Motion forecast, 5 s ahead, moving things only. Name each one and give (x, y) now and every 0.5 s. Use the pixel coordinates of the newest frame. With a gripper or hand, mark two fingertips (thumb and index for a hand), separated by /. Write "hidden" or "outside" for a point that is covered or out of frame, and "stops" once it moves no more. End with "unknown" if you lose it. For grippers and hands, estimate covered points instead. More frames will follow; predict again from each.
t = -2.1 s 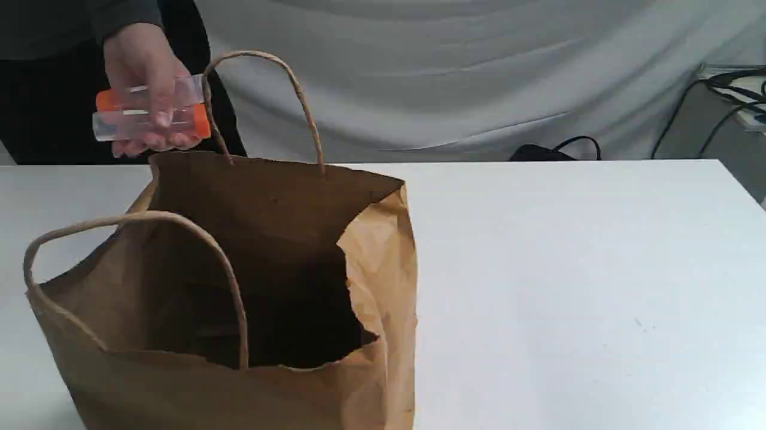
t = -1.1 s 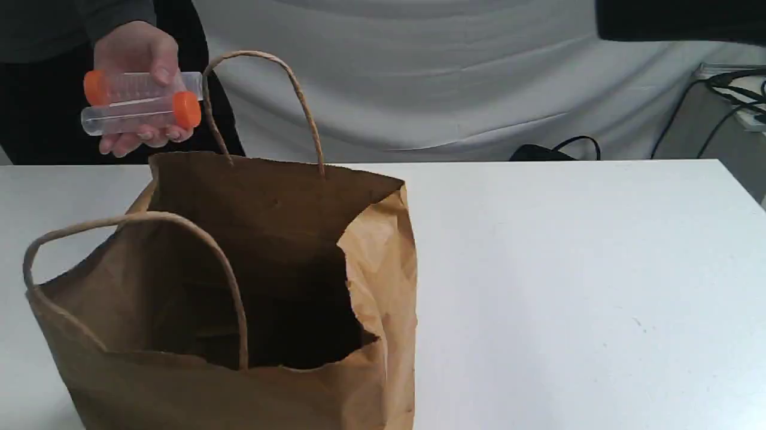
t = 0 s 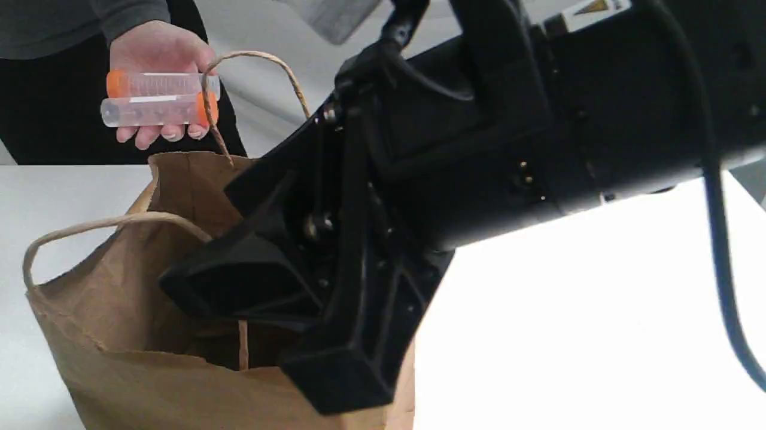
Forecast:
clear tube with orange cap: (163, 86) (166, 72) (170, 62) (169, 81) (170, 91) (177, 95) (186, 89) (186, 81) (188, 80) stops
clear tube with orange cap: (159, 110) (161, 98) (166, 91) (163, 105) (164, 116) (173, 119) (183, 113) (184, 106) (187, 104) (190, 103) (193, 101)
left gripper: outside outside outside outside outside outside outside (137, 42)/(107, 51) (161, 93)/(113, 97) (186, 144)/(119, 143) (207, 174)/(132, 177)
right gripper: (170, 287)/(309, 389) (167, 284)/(279, 375) (156, 284)/(263, 382) (180, 299)/(251, 404) (180, 299)/(247, 401) stops
human hand: (213, 69)/(196, 134) (229, 72)/(198, 121) (250, 68)/(206, 113) (230, 69)/(199, 127) (230, 74)/(202, 139) (235, 78)/(210, 141) (243, 75)/(221, 133) (243, 68)/(221, 125) (246, 67)/(224, 122) (248, 65)/(227, 120) (250, 64)/(231, 118)

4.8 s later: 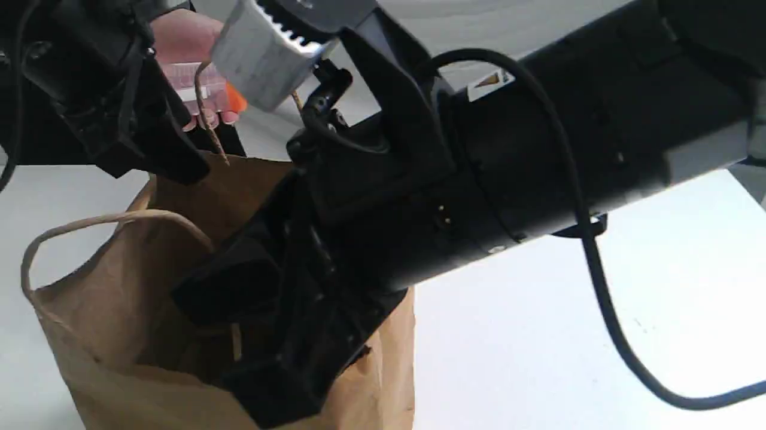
brown paper bag: (236, 305) (239, 303) (249, 302) (283, 292) (315, 284) (316, 288) (305, 294) (347, 232) (306, 301) (309, 304) (301, 308)
clear tube with orange cap: (191, 102) (195, 99) (197, 93) (201, 86) hidden hidden hidden hidden hidden hidden hidden
left gripper: (201, 174)/(122, 171) (215, 173)/(146, 188) (235, 168)/(163, 182) (239, 156)/(196, 174) (248, 150)/(223, 162) (249, 145)/(225, 155) (253, 118)/(239, 127) (259, 72)/(248, 81) (260, 68)/(250, 80) (259, 78)/(248, 91) (247, 89)/(236, 102)
right gripper: (180, 299)/(247, 401) (180, 299)/(244, 401) (187, 293)/(235, 373) (222, 113)/(254, 158) (230, 38)/(259, 84) (238, 40)/(269, 87) (268, 50)/(294, 93) (270, 19)/(293, 54) (354, 146)/(364, 284) (359, 193)/(372, 335) (354, 228)/(379, 370)
human hand: (249, 64)/(229, 118) (251, 62)/(233, 117) (259, 57)/(233, 112) (263, 50)/(237, 105) outside outside (251, 93)/(223, 129) (225, 57)/(182, 87) (237, 36)/(188, 78) (245, 43)/(218, 69) outside

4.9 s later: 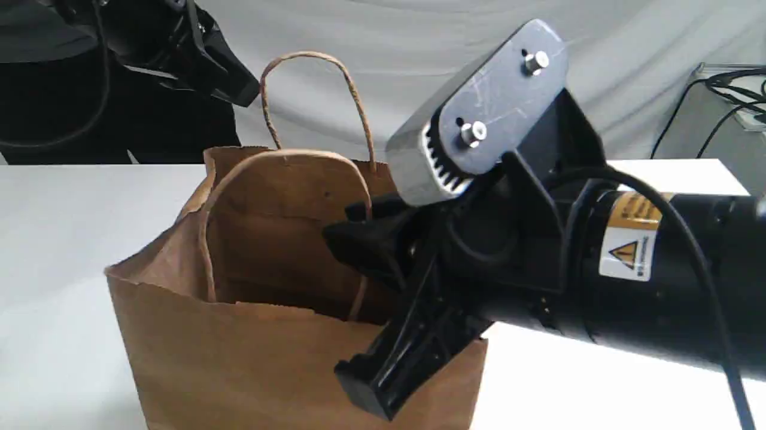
left gripper: (257, 91)/(247, 103) (205, 84)/(195, 101) (152, 77)/(144, 99) (110, 72)/(103, 98) outside outside outside outside outside outside outside
right gripper: (328, 237)/(354, 387) (460, 195)/(477, 301) (591, 153)/(599, 215) (687, 132)/(686, 158) (639, 193)/(632, 217) (620, 217)/(610, 241) (613, 205)/(603, 230) outside outside outside outside

